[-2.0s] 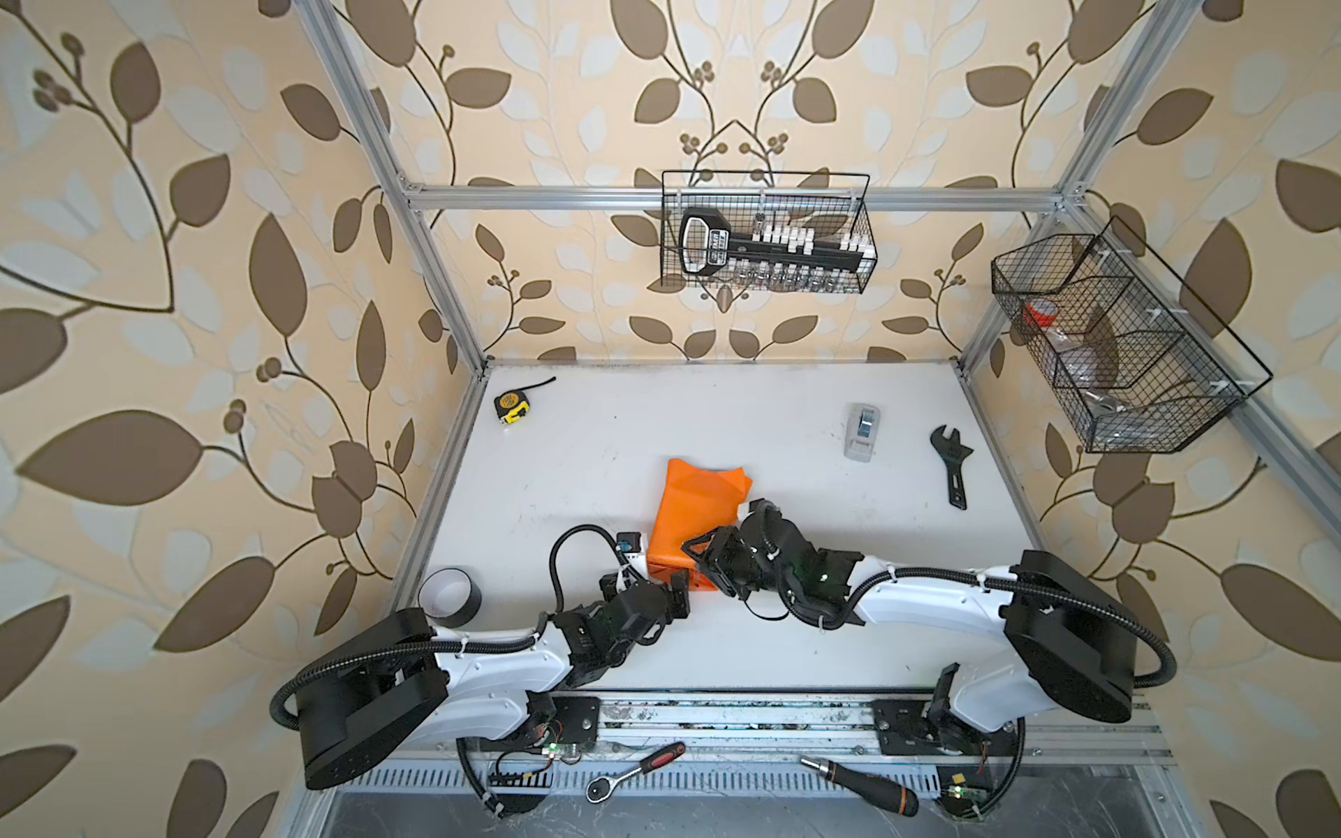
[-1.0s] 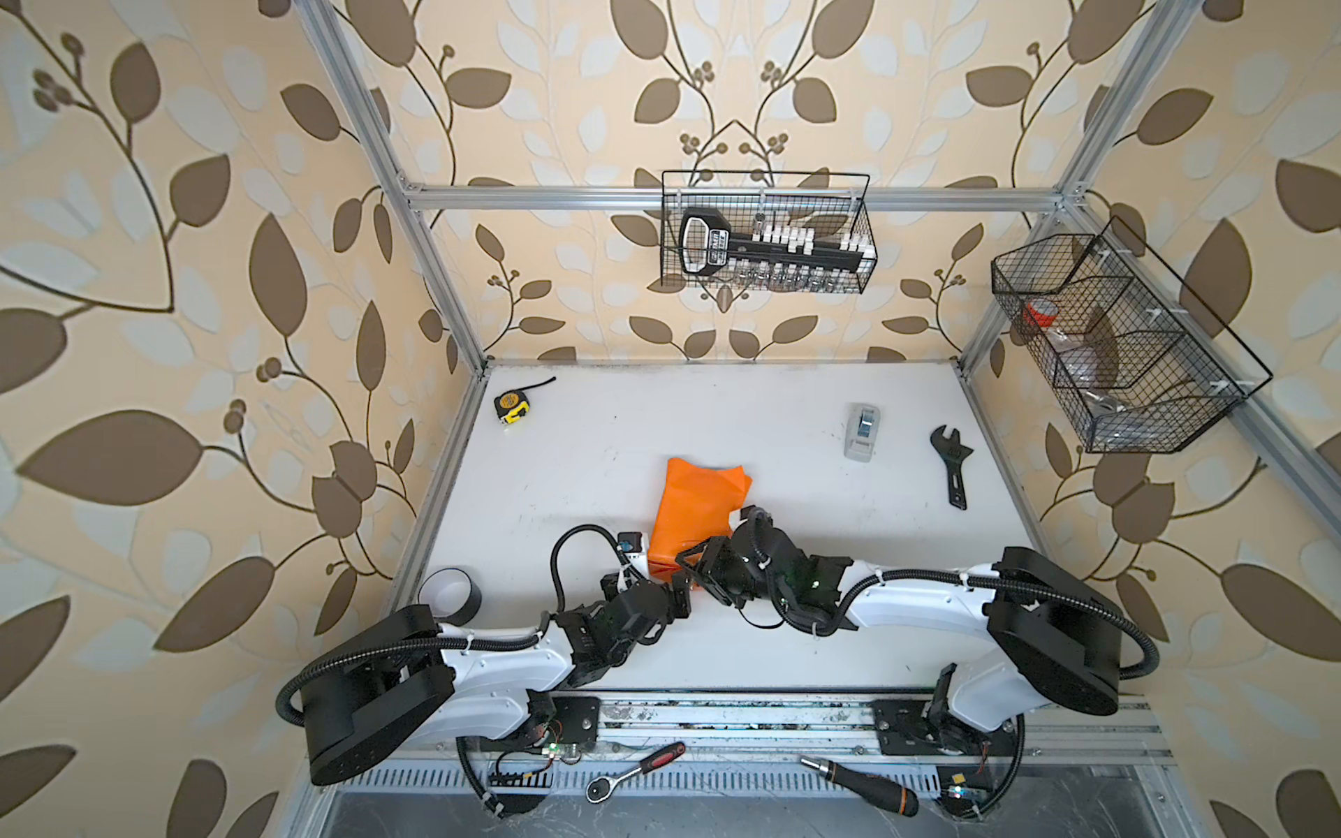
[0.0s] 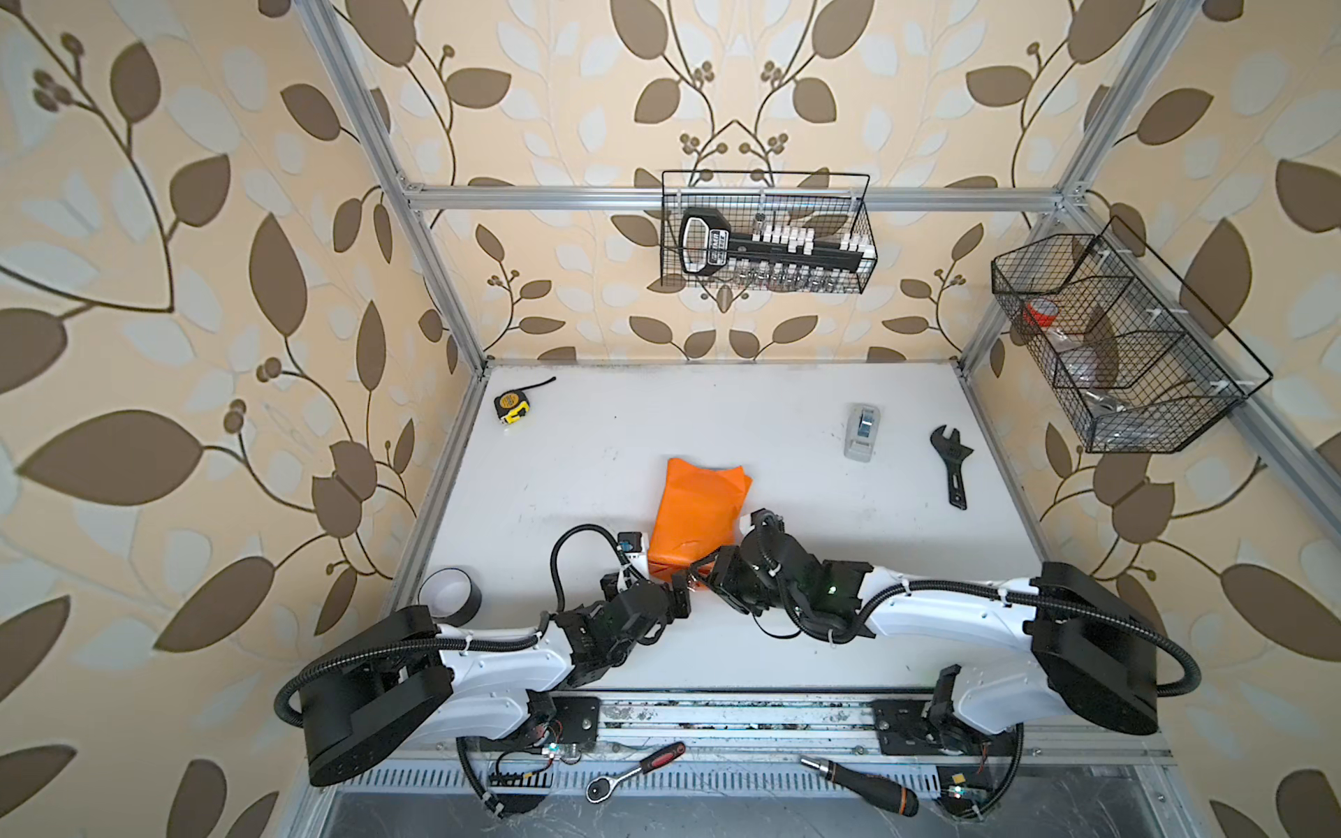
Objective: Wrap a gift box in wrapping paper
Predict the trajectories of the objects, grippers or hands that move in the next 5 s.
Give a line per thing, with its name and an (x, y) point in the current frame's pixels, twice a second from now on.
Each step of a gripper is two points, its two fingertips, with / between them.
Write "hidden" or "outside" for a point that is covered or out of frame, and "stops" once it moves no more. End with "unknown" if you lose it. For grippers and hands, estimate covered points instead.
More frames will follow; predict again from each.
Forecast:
robot's right gripper: (692, 568)/(708, 582) (717, 551)/(718, 551) (706, 609)/(707, 609) (702, 600)/(703, 600) (701, 593)/(701, 593) (700, 584)/(700, 584) (700, 576)/(701, 576) (700, 574)/(701, 574) (701, 573)/(701, 573) (697, 574)/(697, 574) (700, 589)/(700, 589)

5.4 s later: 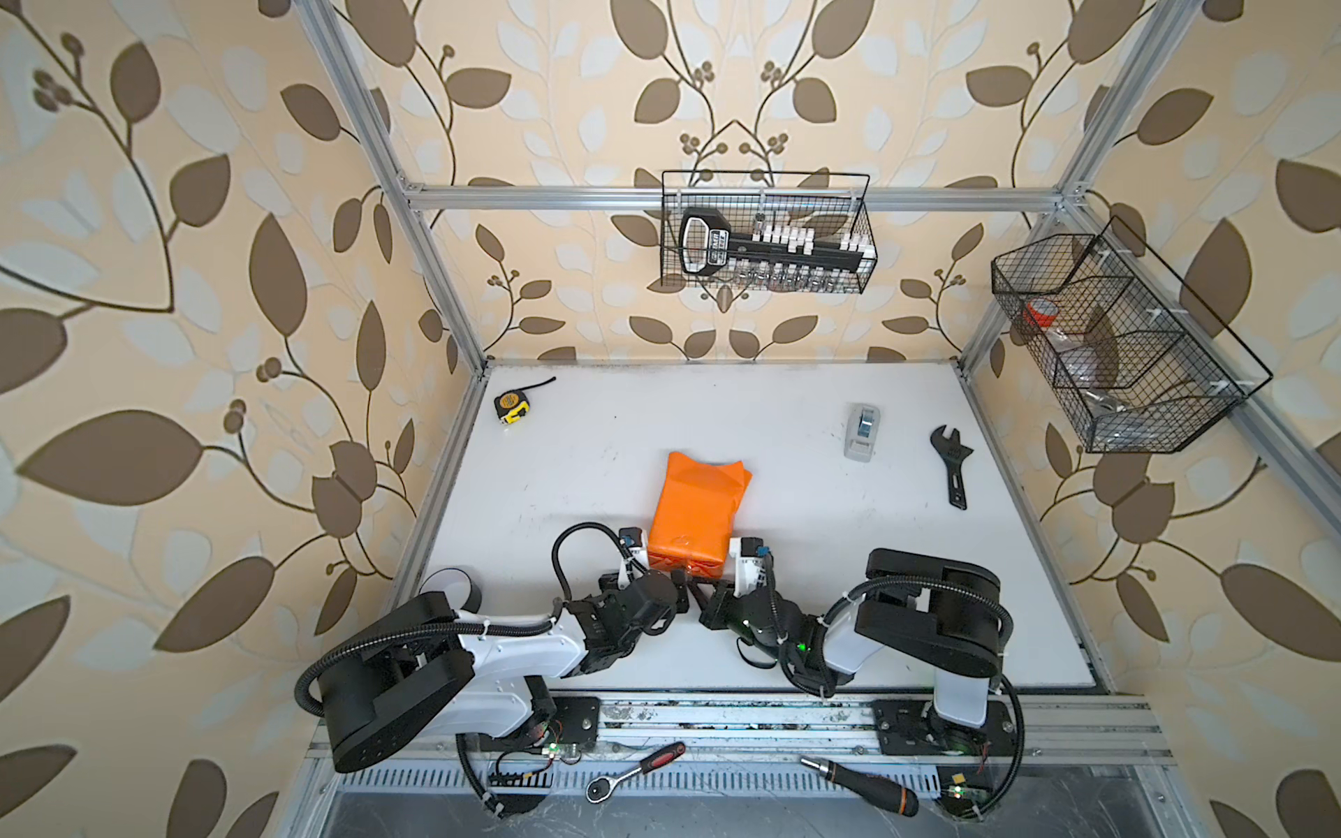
robot's left gripper: (631, 575)/(681, 571) (631, 574)/(681, 570) (629, 574)/(680, 570) (623, 566)/(675, 569) (646, 569)/(697, 588) (633, 555)/(684, 569) (634, 553)/(684, 564) (637, 557)/(686, 568) (634, 554)/(684, 563) (633, 545)/(683, 549) (636, 542)/(686, 544)
robot's right gripper: (690, 581)/(690, 581) (689, 570)/(690, 570) (692, 560)/(692, 560) (693, 557)/(694, 557) (694, 555)/(694, 555) (694, 553)/(695, 553) (697, 552)/(697, 553) (697, 552)/(698, 552) (699, 550)/(699, 550) (704, 552)/(704, 552) (706, 553)/(710, 555)

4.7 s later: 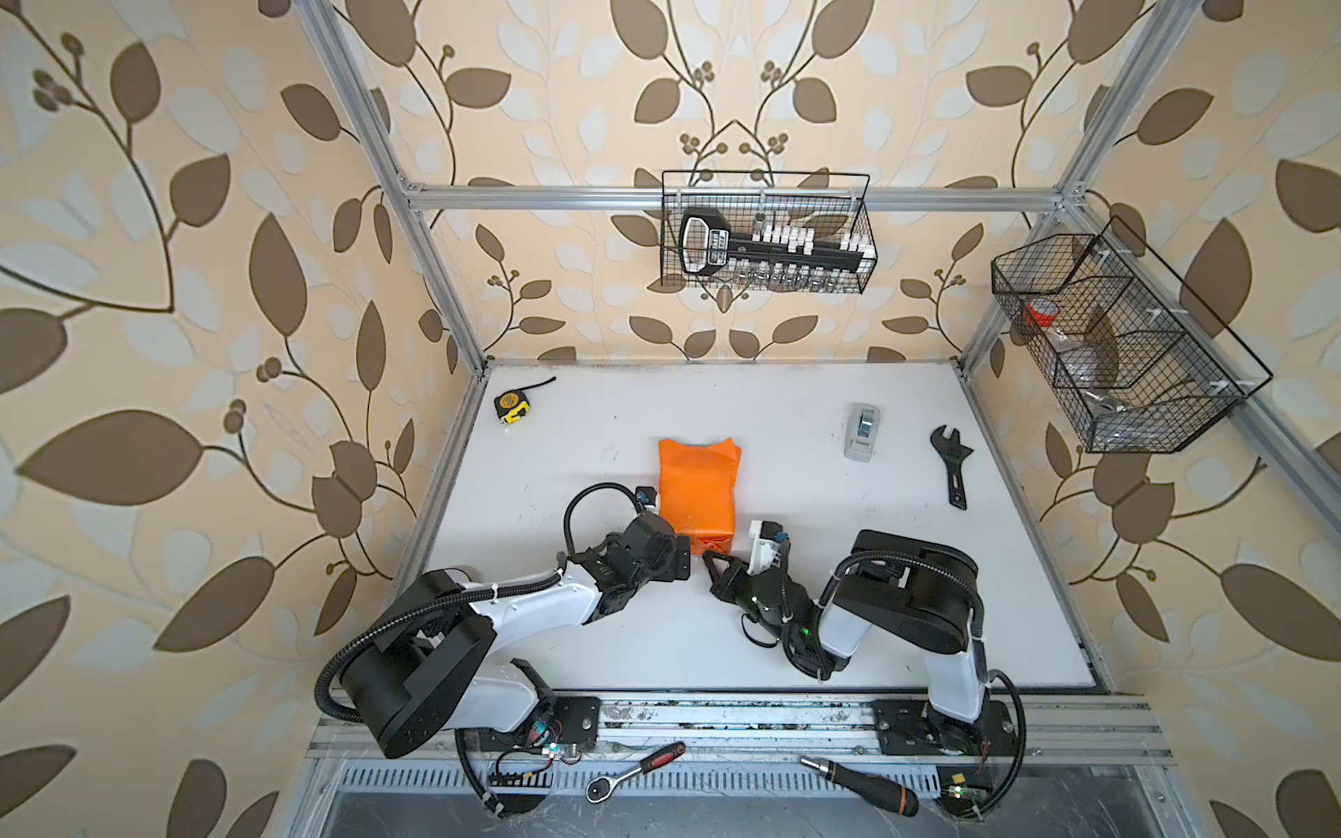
robot's left gripper: (636, 543)/(686, 546) (635, 542)/(685, 544) (634, 541)/(683, 542) (632, 540)/(682, 541) (634, 539)/(684, 540) (633, 538)/(683, 539) (630, 534)/(678, 536) (663, 551)/(699, 559) (662, 556)/(682, 558) (659, 566)/(680, 567) (665, 555)/(686, 555)
robot's right gripper: (705, 554)/(707, 554) (710, 552)/(714, 554) (698, 562)/(699, 562) (685, 558)/(685, 559) (690, 549)/(691, 549) (690, 543)/(690, 543) (690, 542)/(691, 542) stops

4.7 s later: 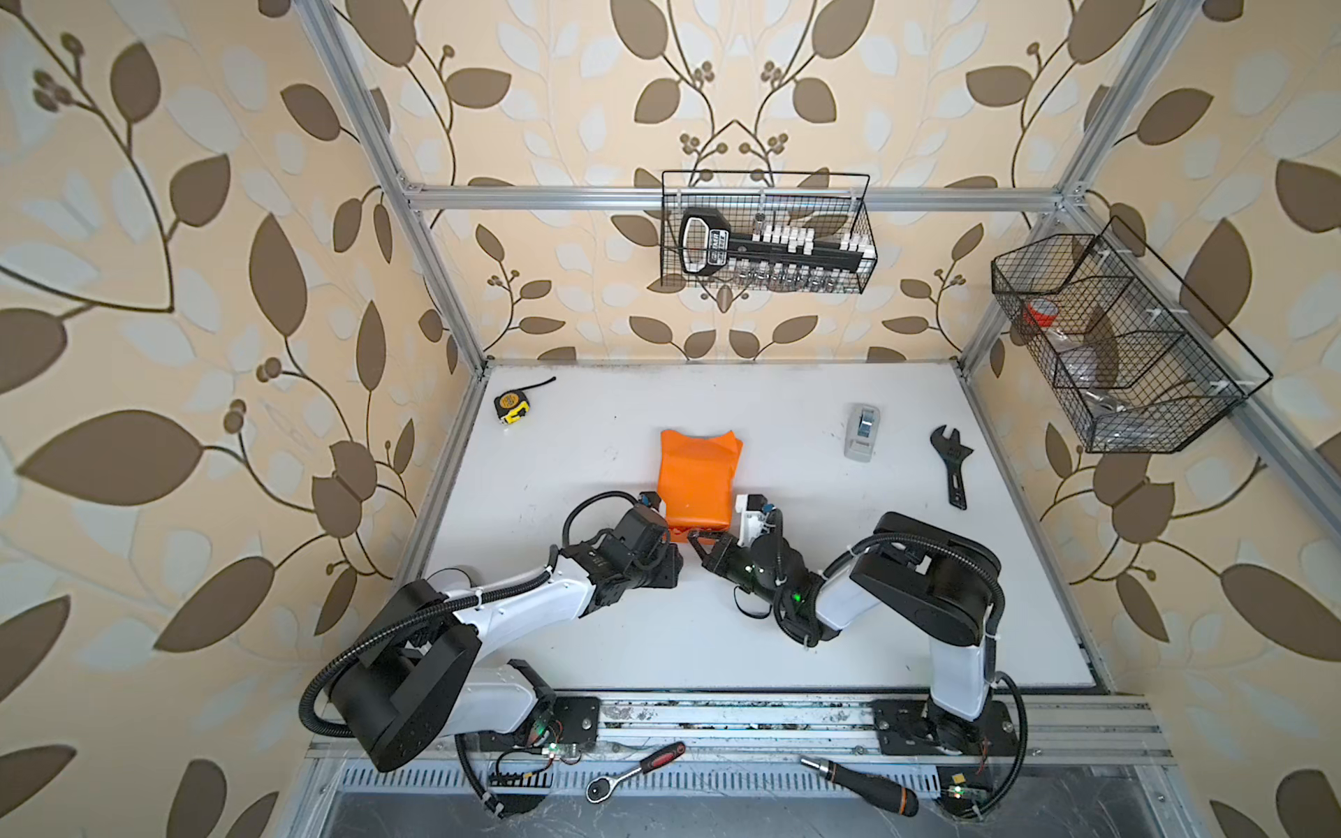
robot's left gripper: (661, 561)/(682, 562) (665, 554)/(686, 554) (661, 552)/(683, 552) (646, 540)/(669, 539) (638, 539)/(663, 537) (640, 529)/(666, 528) (634, 528)/(663, 527) (628, 510)/(656, 507) (621, 507)/(649, 502) (616, 487)/(658, 481) (647, 464)/(689, 462)
robot's right gripper: (690, 534)/(691, 535) (691, 531)/(691, 531) (687, 526)/(688, 527) (679, 518)/(680, 519) (681, 515)/(681, 515) (680, 501)/(681, 502) (684, 487)/(685, 487) (681, 482)/(681, 482) (681, 498)/(682, 498) (677, 486)/(678, 486) (771, 443)/(777, 447)

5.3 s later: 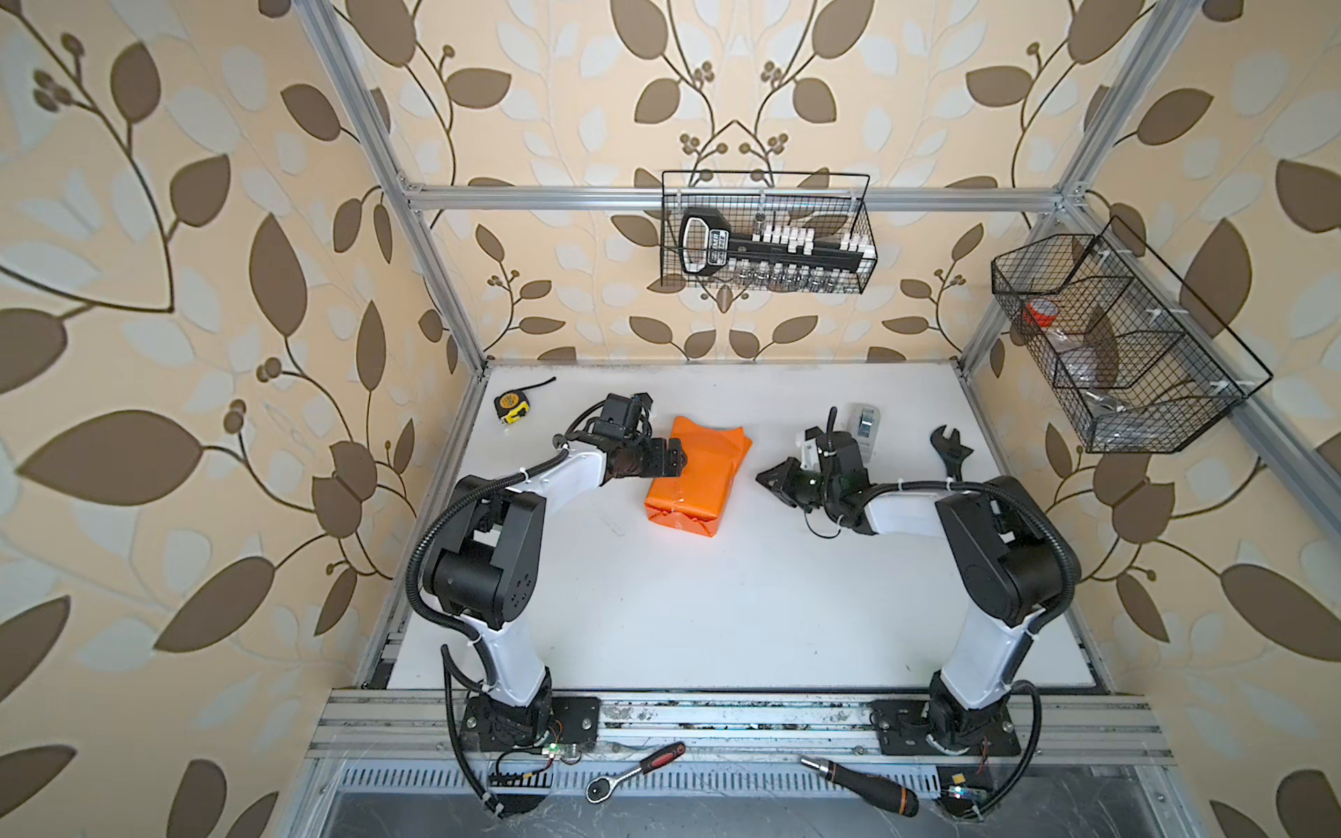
gift box in orange wrapping paper: (696, 478) (697, 479) (701, 484) (710, 514) (710, 547) (710, 547) (727, 554) (728, 554) (714, 547) stops
robot's left gripper: (643, 461)/(684, 459) (664, 452)/(697, 449) (666, 489)/(699, 482) (676, 524)/(711, 519) (642, 542)/(690, 535) (652, 510)/(698, 502) (705, 498)/(741, 481) (672, 441)/(709, 420) (600, 519)/(647, 501) (619, 537)/(661, 518) (636, 552)/(677, 535)
robot's right gripper: (758, 476)/(762, 480) (734, 481)/(738, 484) (737, 506)/(742, 508) (744, 543)/(749, 545) (774, 555)/(793, 564) (749, 493)/(769, 502) (790, 567)/(805, 573) (725, 617)/(738, 616) (683, 573)/(702, 570) (779, 526)/(797, 537) (758, 539)/(770, 550)

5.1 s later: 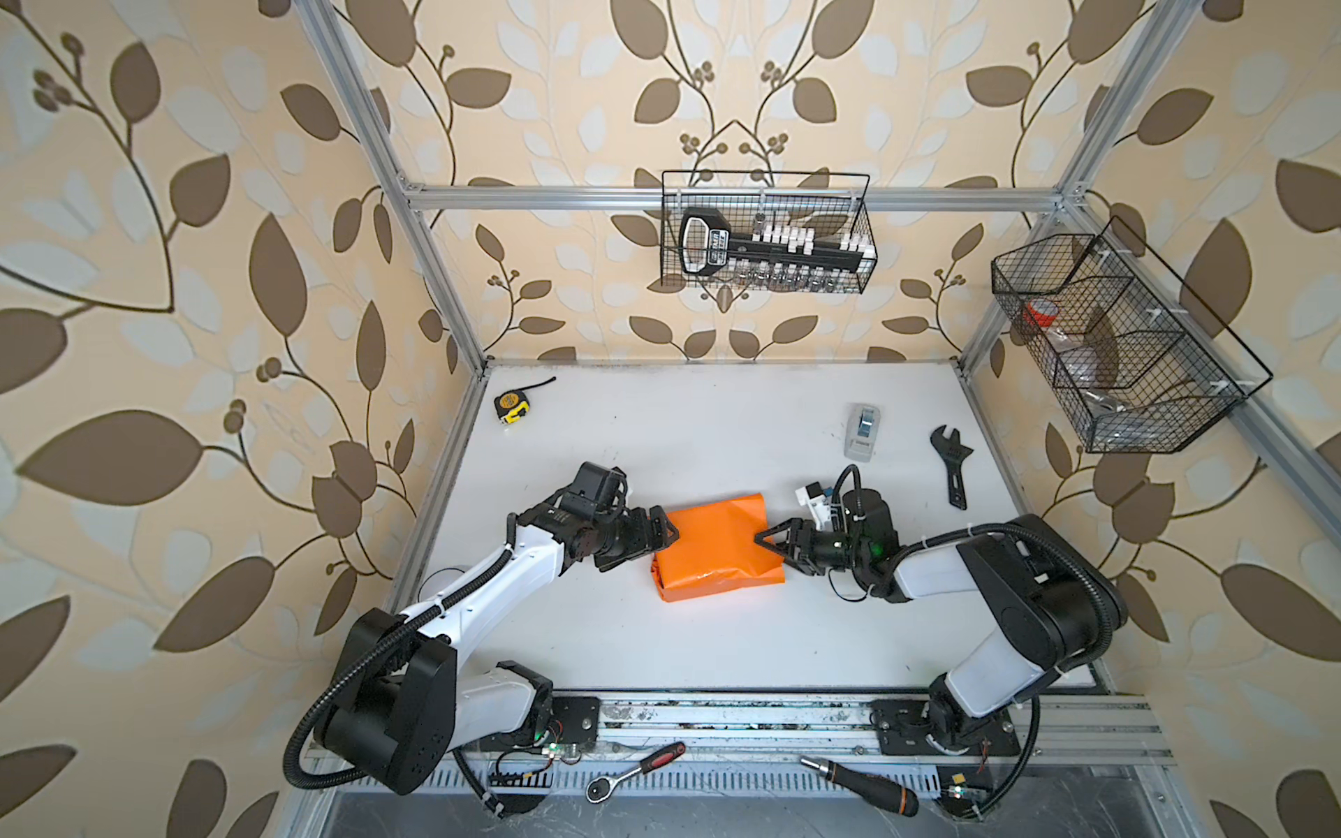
robot's left gripper: (636, 552)/(677, 535) (639, 554)/(679, 538) (642, 563)/(677, 546) (659, 575)/(692, 557) (647, 583)/(681, 565) (668, 593)/(692, 585) (685, 599)/(710, 590) (679, 601)/(711, 594) (611, 532)/(638, 518) (655, 523)/(670, 515) (659, 571)/(679, 564)
robot's right gripper: (756, 539)/(768, 550) (754, 531)/(756, 536) (738, 484)/(738, 484) (699, 523)/(700, 522) (684, 492)/(706, 483) (770, 534)/(781, 535) (717, 511)/(725, 512) (719, 497)/(734, 499) (792, 519)/(804, 523) (760, 557)/(769, 559) (755, 542)/(768, 544)

